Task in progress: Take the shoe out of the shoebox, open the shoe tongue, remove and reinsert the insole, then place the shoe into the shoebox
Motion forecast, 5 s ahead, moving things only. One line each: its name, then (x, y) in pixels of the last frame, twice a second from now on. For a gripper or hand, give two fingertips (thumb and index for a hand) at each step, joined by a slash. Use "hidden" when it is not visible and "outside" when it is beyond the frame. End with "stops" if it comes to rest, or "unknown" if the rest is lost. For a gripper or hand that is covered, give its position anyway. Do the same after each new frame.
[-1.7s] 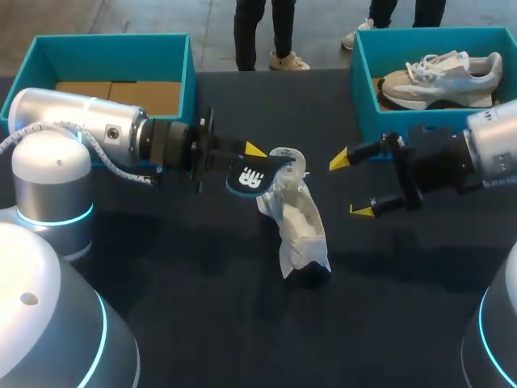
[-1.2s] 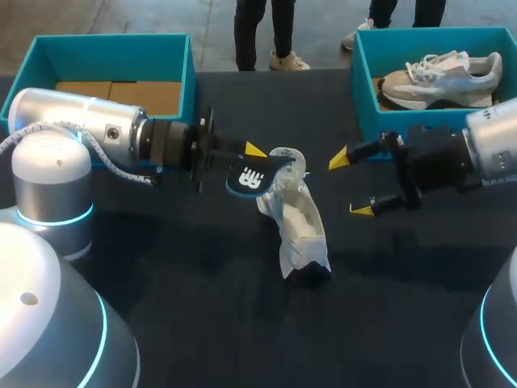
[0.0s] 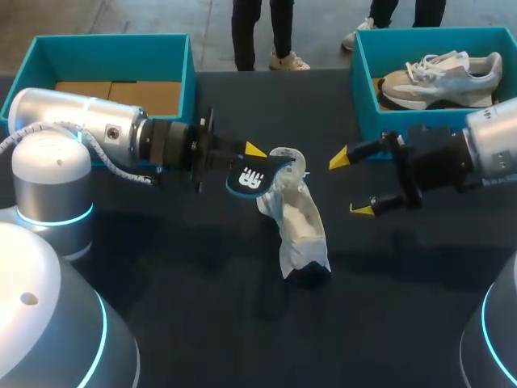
black and blue insole: (258, 173) (258, 172) (258, 172) (264, 177) (274, 186) (282, 195) (284, 199) stops
robot's left gripper: (266, 158)/(265, 161) (266, 158)/(265, 161) (267, 158)/(267, 162) (275, 171)/(275, 174) (282, 184)/(281, 187) (289, 195)/(289, 198) (288, 198)/(288, 201) (288, 200)/(288, 203) (285, 202)/(285, 205) stops
robot's right gripper: (331, 168)/(350, 206) (331, 168)/(350, 206) (332, 169)/(351, 206) (337, 183)/(359, 216) (333, 201)/(357, 229) (332, 215)/(356, 243) (325, 223)/(350, 245) (322, 219)/(348, 241) stops

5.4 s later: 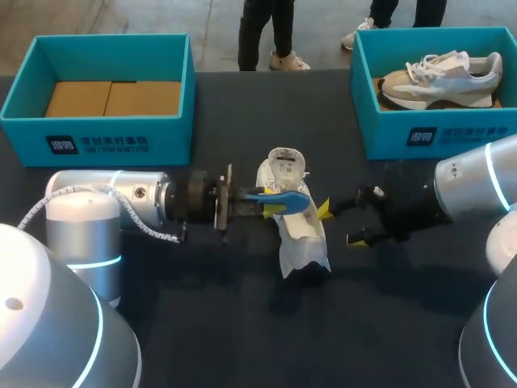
black and blue insole: (282, 201) (286, 204) (291, 200) (298, 201) (305, 205) (305, 207) (305, 209) (305, 211) (304, 216) stops
bystander's hand: outside outside outside outside (324, 19)/(327, 27) (310, 30)/(314, 39) (315, 34)/(317, 44) stops
robot's left gripper: (285, 201)/(285, 204) (288, 203)/(288, 206) (293, 198)/(293, 201) (301, 200)/(301, 202) (305, 203)/(305, 206) (304, 205)/(304, 208) (306, 207)/(306, 210) (305, 211)/(305, 214) (303, 213)/(303, 216) (304, 207)/(305, 218) (301, 211)/(301, 215)
robot's right gripper: (320, 217)/(346, 239) (320, 217)/(347, 238) (328, 219)/(355, 236) (337, 224)/(362, 239) stops

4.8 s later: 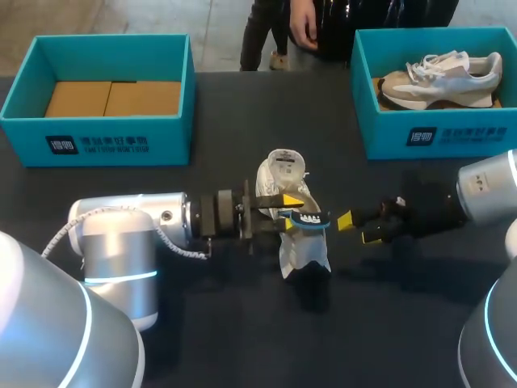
robot's left gripper: (303, 205)/(304, 217) (300, 213)/(300, 216) (300, 215)/(300, 218) (301, 207)/(302, 222) (301, 213)/(301, 220) (299, 215)/(299, 218) (298, 210)/(298, 223) (299, 211)/(300, 226) (296, 218)/(296, 220) (297, 218)/(297, 222) (300, 212)/(300, 228)

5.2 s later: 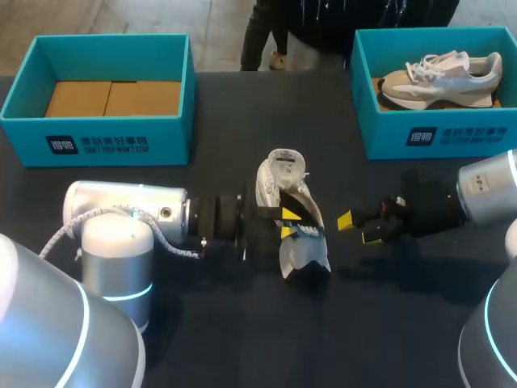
robot's left gripper: (300, 221)/(299, 228) (296, 220)/(296, 222) (300, 210)/(299, 228) (301, 223)/(301, 226) (301, 224)/(301, 226) (305, 213)/(303, 231) (302, 228)/(302, 230) (300, 223)/(299, 227) (304, 217)/(302, 230) (302, 228)/(301, 229) (302, 217)/(300, 230)

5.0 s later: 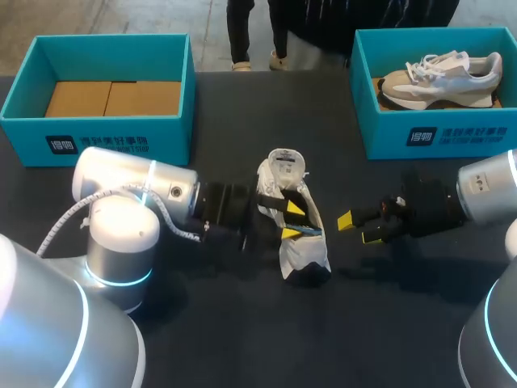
bystander's hand: outside outside outside outside (365, 12)/(358, 18) (366, 14)/(360, 22) (430, 14)/(423, 21) (514, 12)/(508, 18) outside outside outside
robot's left gripper: (302, 217)/(300, 230) (301, 205)/(297, 226) (296, 212)/(294, 222) (287, 214)/(287, 215) (284, 213)/(284, 213) (287, 211)/(287, 211) (286, 215)/(286, 216) (283, 219)/(283, 219) (288, 219)/(288, 219) (294, 216)/(293, 216) (293, 216)/(293, 217)
robot's right gripper: (340, 227)/(362, 238) (340, 227)/(362, 238) (340, 227)/(362, 238) (340, 227)/(362, 238) (342, 227)/(364, 238) (361, 217)/(386, 222) (383, 199)/(408, 199) (408, 190)/(434, 186) (428, 178)/(457, 174) stops

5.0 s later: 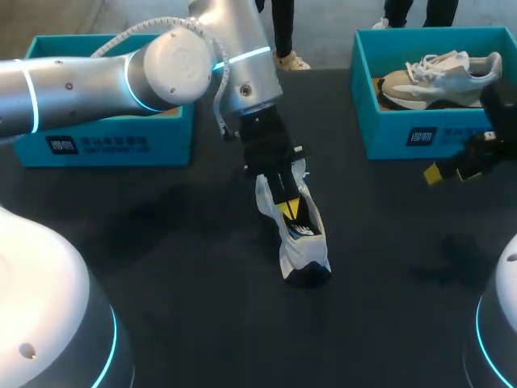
robot's left gripper: (293, 216)/(293, 217) (294, 215)/(294, 215) (303, 218)/(302, 218) (301, 226)/(300, 227) (302, 229)/(301, 229) (298, 234)/(297, 234) (304, 237)/(304, 237) (302, 248)/(301, 248) (308, 244)/(307, 245) (309, 255)/(309, 255) (311, 241)/(311, 241)

